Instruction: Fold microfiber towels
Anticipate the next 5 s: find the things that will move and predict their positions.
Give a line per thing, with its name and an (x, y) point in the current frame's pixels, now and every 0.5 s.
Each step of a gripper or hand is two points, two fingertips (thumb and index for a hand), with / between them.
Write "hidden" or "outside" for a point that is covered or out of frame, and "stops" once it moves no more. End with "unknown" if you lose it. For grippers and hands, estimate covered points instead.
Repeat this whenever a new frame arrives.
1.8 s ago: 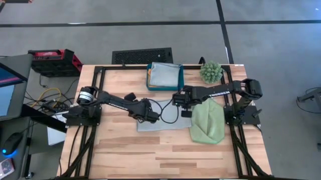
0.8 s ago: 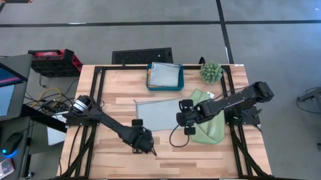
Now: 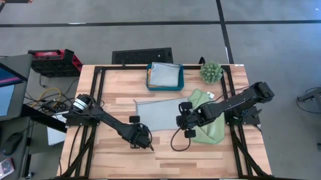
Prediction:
gray microfiber towel: (164, 115) (164, 114) (169, 114) (175, 113) (178, 113) (178, 113) (178, 113) (178, 113) (176, 113) (174, 113) (172, 114)
robot's left gripper: (137, 128)/(138, 131) (145, 123)/(145, 123) (170, 110)/(170, 110) (181, 110)/(181, 110) (187, 112)/(187, 112) (187, 113)/(187, 117) (175, 110)/(175, 114) (167, 105)/(167, 109) (167, 103)/(167, 107) (160, 106)/(160, 110) (157, 117)/(157, 121)
robot's right gripper: (181, 123)/(180, 117) (185, 119)/(185, 113) (190, 114)/(190, 108) (193, 112)/(193, 106) (194, 112)/(194, 106) (194, 112)/(194, 106) (194, 114)/(194, 108) (189, 126)/(188, 120) (182, 125)/(182, 120) (182, 124)/(182, 120) (184, 116)/(184, 111)

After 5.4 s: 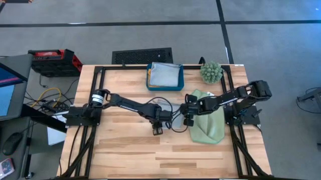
robot's left gripper: (157, 123)/(158, 127) (163, 119)/(163, 124) (160, 117)/(161, 122) (159, 117)/(159, 122) (158, 117)/(159, 122) (158, 117)/(158, 122) (153, 116)/(153, 121) (161, 105)/(161, 109) (167, 105)/(166, 109) (169, 107)/(168, 111) (170, 111)/(168, 114)
robot's right gripper: (183, 113)/(184, 108) (183, 111)/(185, 106) (182, 109)/(183, 105) (181, 111)/(182, 107) (181, 108)/(181, 104) (182, 112)/(182, 108) (181, 110)/(181, 110) (180, 115)/(180, 114) (178, 114)/(178, 114) (175, 114)/(175, 113) (176, 114)/(175, 113)

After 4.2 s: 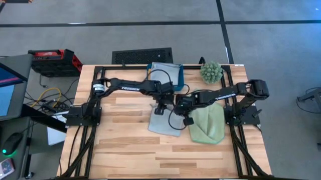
gray microfiber towel: (167, 120) (166, 119) (165, 119) (165, 118) (164, 106) (164, 94) (164, 82) (164, 80) (165, 78) stops
hand on the left: outside outside outside outside outside outside (152, 179)/(149, 175) (152, 179)/(149, 171) (152, 178)/(149, 167) (152, 178)/(148, 170) (151, 179)/(148, 174)
robot's left gripper: (168, 105)/(167, 109) (170, 109)/(168, 112) (168, 110)/(167, 113) (162, 111)/(162, 111) (163, 105)/(163, 105) (162, 88)/(162, 88) (163, 72)/(163, 73) (163, 68)/(163, 68) (163, 67)/(163, 68) (161, 62)/(161, 67) (164, 78)/(164, 82)
robot's right gripper: (177, 114)/(177, 114) (176, 114)/(175, 113) (176, 114)/(176, 113) (176, 112)/(176, 112) (177, 106)/(177, 105) (177, 88)/(177, 87) (179, 73)/(179, 73) (180, 67)/(180, 67) (179, 68)/(180, 67) (180, 68)/(182, 62) (186, 78)/(189, 71)

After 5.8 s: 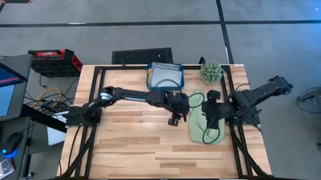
green microfiber towel: (206, 118) (206, 118) (206, 118) (205, 118) (204, 118) (203, 118) (189, 119) (179, 121) (177, 122) stops
robot's left gripper: (184, 111)/(183, 116) (191, 122)/(190, 127) (194, 129)/(192, 134) (196, 125)/(195, 130) (194, 126)/(193, 131) (184, 126)/(183, 131) (162, 126)/(162, 131) (154, 128)/(154, 133) (156, 127)/(156, 133) (154, 134)/(154, 140) (162, 117)/(162, 122)
robot's right gripper: (201, 114)/(202, 105) (206, 118)/(206, 109) (206, 119)/(207, 110) (206, 119)/(207, 110) (206, 119)/(207, 110) (206, 119)/(207, 110) (206, 119)/(207, 110) (205, 121)/(206, 113) (201, 121)/(201, 113) (188, 137)/(187, 130) (192, 128)/(192, 121)

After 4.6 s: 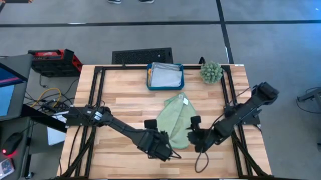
robot's left gripper: (155, 133)/(155, 139) (166, 112)/(166, 117) (180, 100)/(179, 105) (177, 96)/(177, 100) (180, 96)/(180, 101) (178, 98)/(178, 102) (178, 100)/(178, 104) (178, 102)/(177, 104) (175, 103)/(175, 103) (160, 112)/(160, 112) (158, 127)/(158, 127)
robot's right gripper: (187, 136)/(186, 129) (194, 126)/(194, 119) (201, 121)/(202, 113) (201, 120)/(202, 113) (201, 120)/(202, 113) (201, 120)/(203, 113) (201, 120)/(203, 112) (201, 120)/(203, 112) (201, 119)/(202, 111) (194, 117)/(194, 109) (190, 120)/(189, 112)

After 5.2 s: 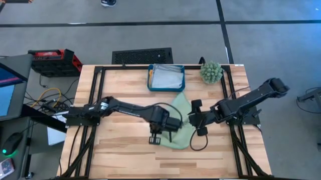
green microfiber towel: (176, 124) (176, 125) (175, 125) (175, 126) (174, 127) (173, 128) (173, 129) (171, 122) (170, 110) (168, 99) (168, 102)
robot's left gripper: (157, 130)/(157, 130) (148, 130)/(148, 130) (147, 133)/(147, 133) (148, 133)/(148, 133) (145, 129)/(145, 129) (144, 127)/(144, 127) (144, 128)/(144, 128) (137, 122)/(137, 122) (134, 99)/(134, 99) (139, 88)/(139, 88) (139, 96)/(139, 96)
robot's right gripper: (189, 122)/(188, 114) (182, 125)/(180, 117) (169, 119)/(167, 112) (163, 111)/(161, 105) (168, 110)/(165, 104) (171, 110)/(169, 105) (171, 105)/(171, 105) (178, 100)/(178, 100) (186, 85)/(186, 85) (193, 83)/(193, 82) (197, 94)/(197, 94)

